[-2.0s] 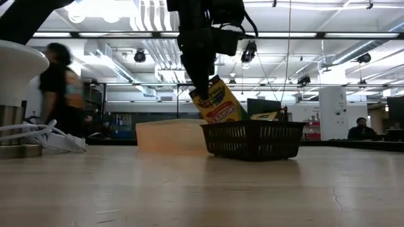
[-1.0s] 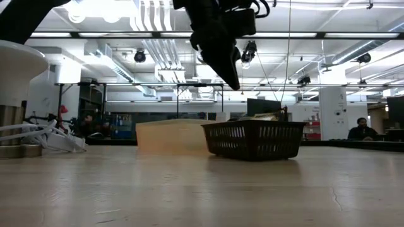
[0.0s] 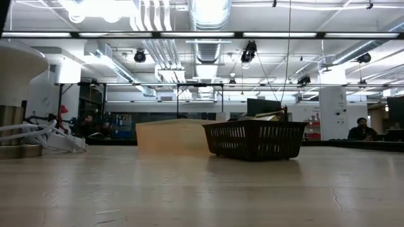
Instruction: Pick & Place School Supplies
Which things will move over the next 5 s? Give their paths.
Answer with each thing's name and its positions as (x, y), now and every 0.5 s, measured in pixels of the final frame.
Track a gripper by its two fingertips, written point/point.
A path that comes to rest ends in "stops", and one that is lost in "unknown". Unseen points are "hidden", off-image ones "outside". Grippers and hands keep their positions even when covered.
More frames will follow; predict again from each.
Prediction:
robot's left gripper: outside outside (93, 23)/(95, 12) (80, 22)/(86, 11) (81, 21)/(87, 9) (83, 18)/(90, 6) (88, 41)/(99, 32) (105, 112)/(119, 104) outside outside outside

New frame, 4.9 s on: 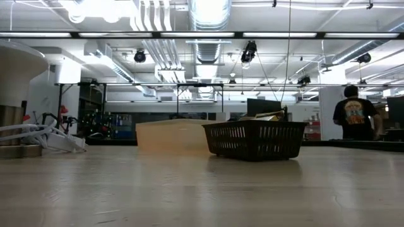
flat yellow and green crayon box: hidden hidden hidden hidden hidden hidden hidden hidden hidden (82, 158) (50, 165)
robot's left gripper: outside outside (109, 17)/(116, 12) outside outside outside outside outside (34, 165)/(29, 166) (83, 151)/(82, 152) (143, 62)/(149, 54)

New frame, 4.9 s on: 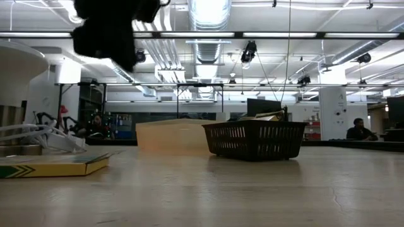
robot's left gripper: (130, 71)/(134, 63) (144, 78)/(152, 72) (132, 78)/(144, 72) (119, 83)/(133, 78) (116, 100)/(127, 98) (87, 125)/(88, 125) (166, 121)/(169, 121) (175, 124)/(178, 123) (128, 133)/(128, 133) (132, 134)/(132, 134) (114, 161)/(113, 161)

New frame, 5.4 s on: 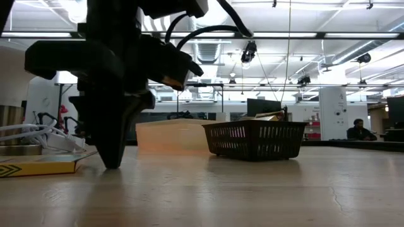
flat yellow and green crayon box: (37, 165) (37, 165) (38, 164) (48, 164) (59, 162) (70, 161) (74, 161) stops
robot's left gripper: (113, 171)/(112, 172) (106, 86)/(106, 86) (23, 153)/(22, 153) (56, 175)/(56, 175) (89, 140)/(90, 140) (114, 58)/(112, 56) (105, 80)/(102, 78) (110, 103)/(107, 102) (123, 108)/(122, 105) (127, 122)/(119, 112) (122, 143)/(109, 131)

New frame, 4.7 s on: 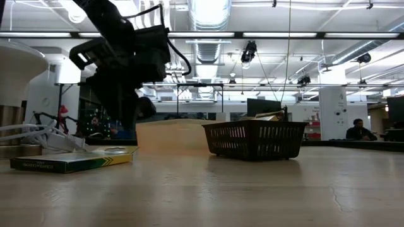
flat yellow and green crayon box: (74, 161) (74, 161) (74, 161) (74, 161) (72, 161) (123, 145) (165, 98) (193, 82) (214, 92) (236, 103) (237, 112)
robot's left gripper: (131, 129)/(120, 118) (117, 148)/(103, 137) (112, 153)/(98, 141) (111, 151)/(102, 142) (106, 145)/(105, 144) (136, 123)/(136, 123) (167, 75)/(167, 74) (188, 35)/(188, 35) (222, 48)/(222, 48) (228, 75)/(227, 75) (233, 86)/(233, 87)

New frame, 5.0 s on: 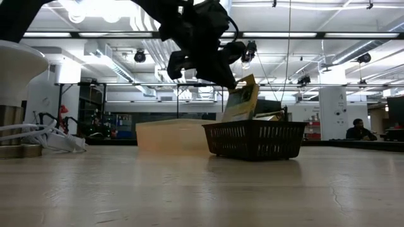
flat yellow and green crayon box: (237, 112) (250, 118) (255, 120) stops
robot's left gripper: (233, 86)/(233, 87) (238, 92)/(231, 93) (243, 37)/(237, 34) outside outside outside outside (94, 23)/(84, 14) (96, 49)/(87, 40) (104, 48)/(100, 41) (105, 66)/(104, 62)

